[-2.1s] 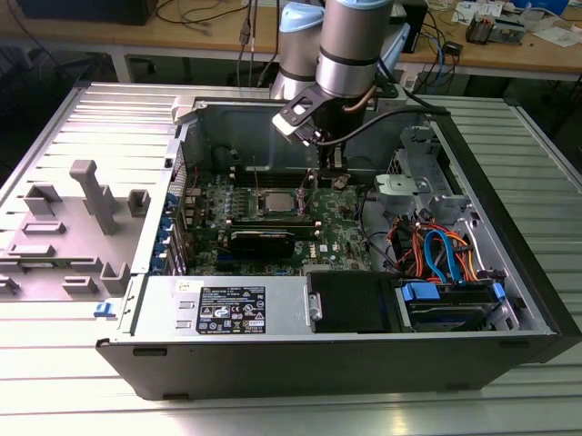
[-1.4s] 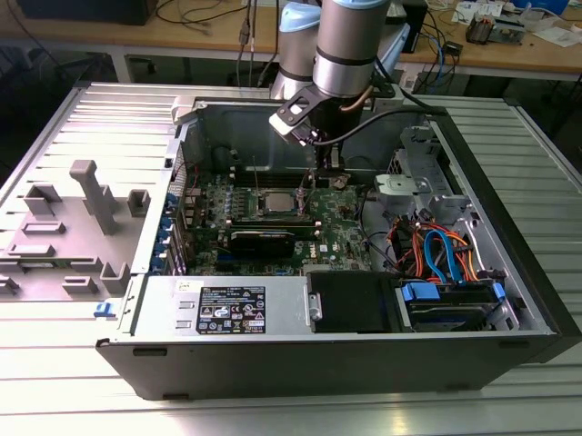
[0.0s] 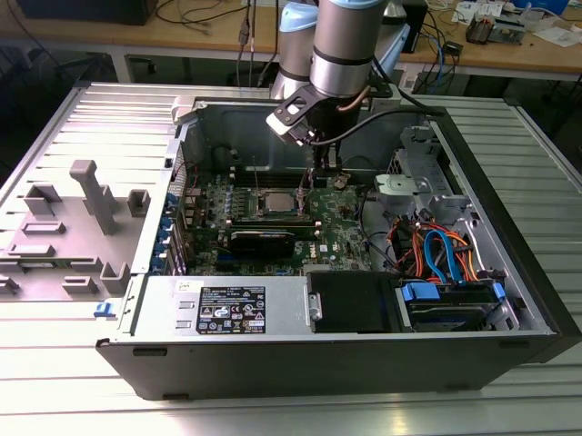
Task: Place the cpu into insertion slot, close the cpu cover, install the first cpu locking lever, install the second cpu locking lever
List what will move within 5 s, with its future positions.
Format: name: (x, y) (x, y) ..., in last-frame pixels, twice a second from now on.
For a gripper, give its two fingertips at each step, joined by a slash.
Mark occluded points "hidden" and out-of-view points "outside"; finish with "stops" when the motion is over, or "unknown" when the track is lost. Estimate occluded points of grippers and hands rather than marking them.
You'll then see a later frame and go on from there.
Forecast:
metal CPU socket cover: (302, 193) (302, 193) (302, 193) (301, 193) (301, 193) (301, 193) (300, 193) (299, 193) (290, 197) (280, 202) (280, 202)
wire CPU locking lever: (308, 193) (308, 193) (307, 193) (307, 193) (306, 193) (306, 193) (304, 192) (302, 192) (290, 200) (278, 208) (278, 208)

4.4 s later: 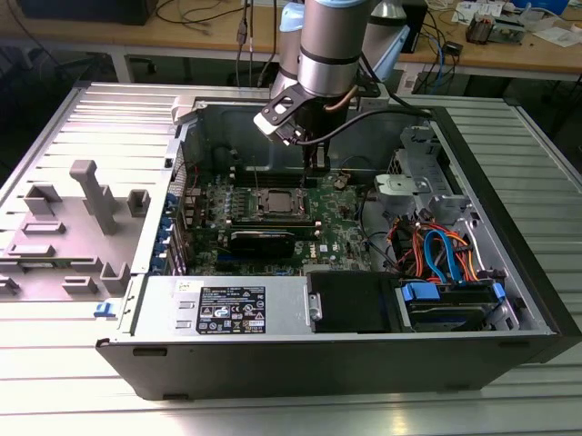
gripper: (309, 185)/(309, 185) (309, 185)/(309, 185) (309, 185)/(309, 185) (309, 185)/(309, 185) (307, 185)/(307, 185) (301, 186)/(301, 186) (295, 187)/(295, 187) (292, 188)/(292, 188) (284, 191)/(284, 190) (273, 195)/(273, 195) (267, 196)/(267, 196)

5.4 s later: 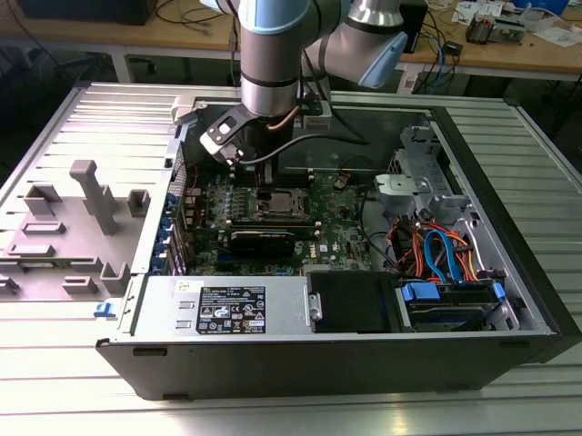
gripper: (264, 198)/(264, 198) (264, 201)/(264, 201) (263, 202)/(263, 202) (263, 201)/(263, 200) (263, 197)/(263, 197) (267, 197)/(266, 197) (279, 198)/(279, 197) stops

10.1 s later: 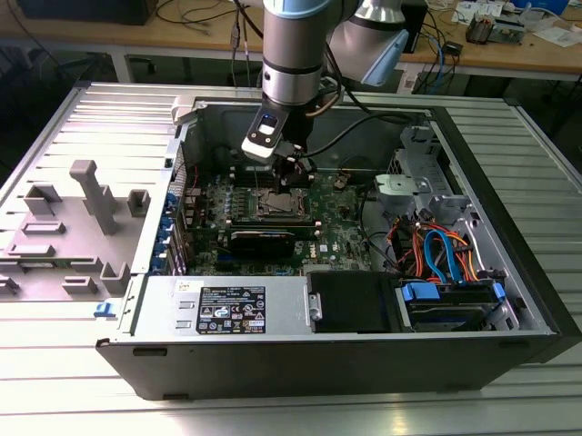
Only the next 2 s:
gripper: (282, 191)/(282, 191) (282, 191)/(282, 191) (282, 188)/(282, 187) (282, 180)/(282, 180) (282, 170)/(282, 170)

